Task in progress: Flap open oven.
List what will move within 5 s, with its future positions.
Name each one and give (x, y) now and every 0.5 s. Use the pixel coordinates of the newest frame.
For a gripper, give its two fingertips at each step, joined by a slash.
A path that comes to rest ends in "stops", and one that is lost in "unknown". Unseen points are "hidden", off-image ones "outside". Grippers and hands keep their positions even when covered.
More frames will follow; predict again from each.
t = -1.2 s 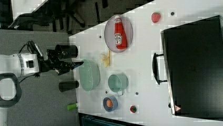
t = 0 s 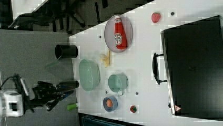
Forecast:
black robot gripper: (75, 91)/(71, 88) (91, 89)/(88, 87) (111, 86)/(108, 83) (131, 81)/(128, 79) (144, 77)/(141, 76) (158, 73)/(155, 73) (166, 71)/(163, 72) (166, 71)/(163, 71) (162, 71)/(159, 71) (157, 71)/(155, 72) (153, 71)/(151, 72)

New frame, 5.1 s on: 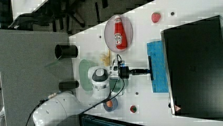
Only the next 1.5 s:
black robot gripper: (152, 71)/(149, 72) (139, 68)/(137, 67) (126, 64)/(124, 62) (119, 62)/(117, 60)

